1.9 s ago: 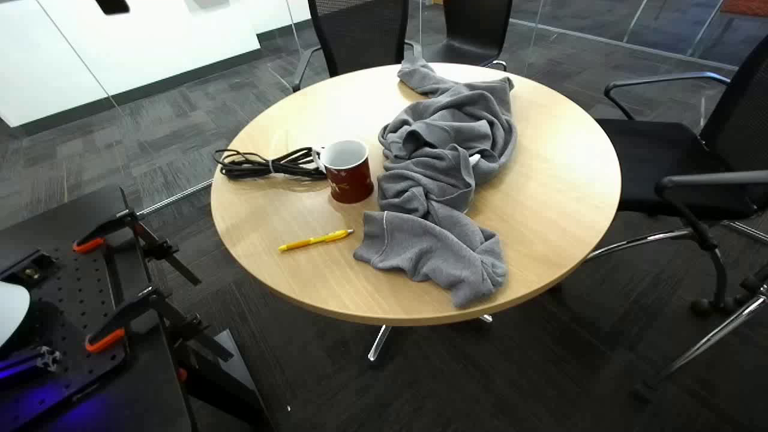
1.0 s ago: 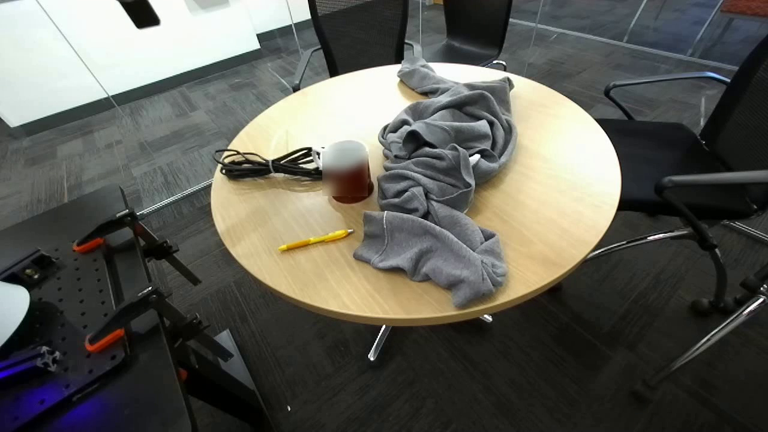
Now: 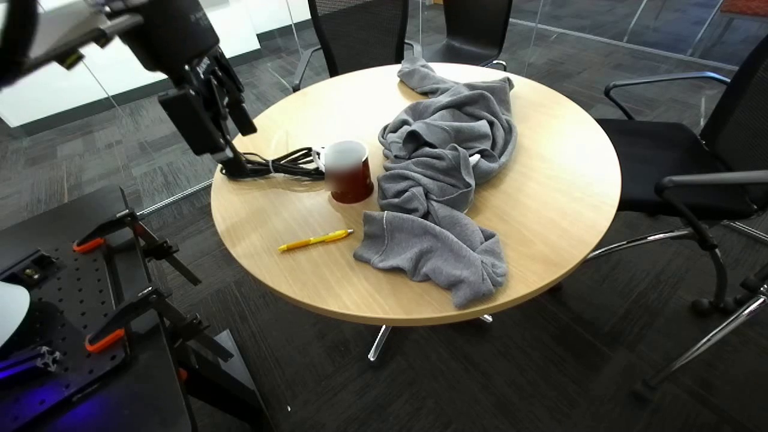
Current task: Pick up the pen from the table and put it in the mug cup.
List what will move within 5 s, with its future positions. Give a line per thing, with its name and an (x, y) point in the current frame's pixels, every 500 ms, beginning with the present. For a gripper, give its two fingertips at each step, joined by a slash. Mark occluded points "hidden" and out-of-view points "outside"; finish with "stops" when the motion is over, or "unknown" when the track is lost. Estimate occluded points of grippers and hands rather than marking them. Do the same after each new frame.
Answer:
yellow pen: (316, 240) (316, 240) (316, 240) (316, 240) (316, 240) (316, 240) (316, 240) (316, 240) (316, 240) (318, 235) (313, 213)
gripper: (243, 170)/(251, 134) (264, 197)/(268, 161) (264, 200)/(267, 164) (268, 233)/(271, 195) (283, 248)/(284, 211) (295, 256)/(295, 219) (307, 257)/(306, 221) (317, 254)/(316, 231) (321, 245)/(321, 240) (322, 240)/(322, 235) (324, 219)/(323, 214)

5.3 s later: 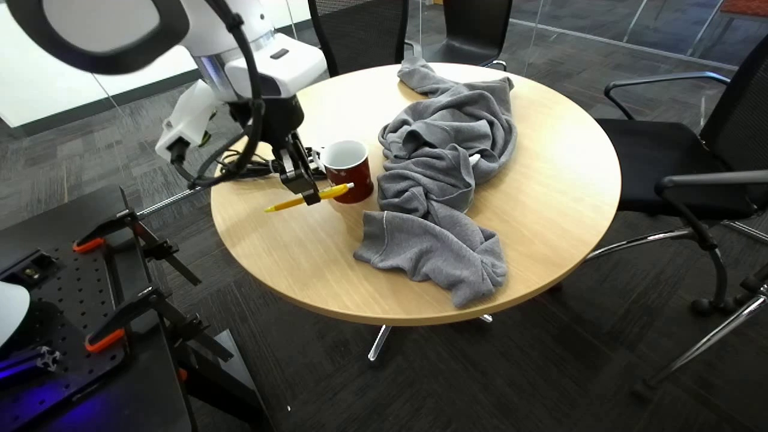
yellow pen: (310, 198) (295, 143) (289, 118) (284, 117) (287, 110) (293, 95) (304, 91) (319, 96) hidden hidden hidden
gripper: (316, 202)/(315, 197) (303, 149)/(301, 145) (302, 115)/(298, 112) (295, 122)/(290, 119) (292, 107)/(286, 104) (296, 94)/(290, 91) (313, 89)/(307, 87) (329, 98)/(322, 97) (337, 114)/(331, 114) (336, 127)/(330, 126) (333, 136)/(327, 136)

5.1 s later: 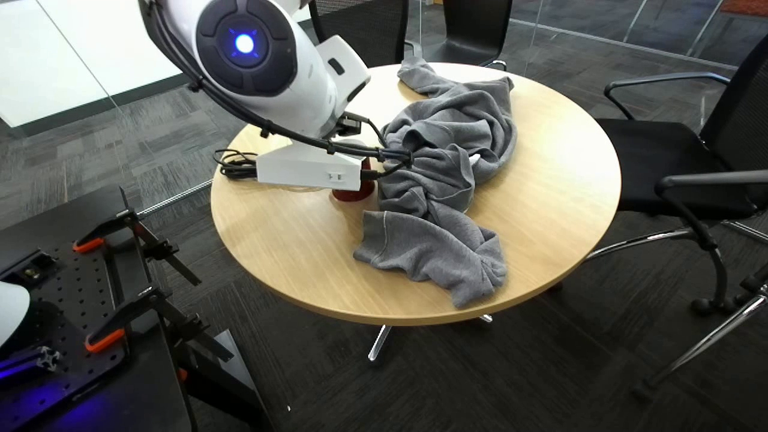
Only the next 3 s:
gripper: (332, 136)/(326, 135) (328, 125)/(322, 125) (327, 109)/(320, 110) (327, 110)/(321, 111) (338, 117)/(331, 118) (344, 124)/(337, 125) (352, 131)/(325, 137)

